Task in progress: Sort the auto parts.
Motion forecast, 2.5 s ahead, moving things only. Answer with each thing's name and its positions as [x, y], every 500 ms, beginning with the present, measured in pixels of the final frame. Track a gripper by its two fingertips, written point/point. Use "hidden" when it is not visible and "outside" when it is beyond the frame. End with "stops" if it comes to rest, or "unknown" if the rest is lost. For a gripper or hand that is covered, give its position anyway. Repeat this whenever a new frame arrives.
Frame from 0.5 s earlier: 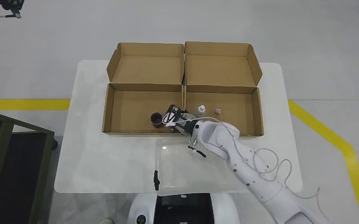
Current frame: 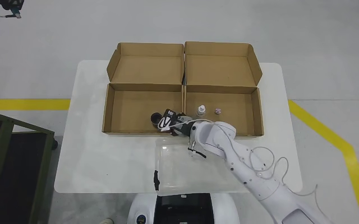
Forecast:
robot's right gripper: [163, 124]/[167, 116] [160, 126]/[168, 110] [150, 135]/[166, 104] [183, 130]/[212, 99] [231, 123]/[265, 105] [256, 121]/[293, 111]

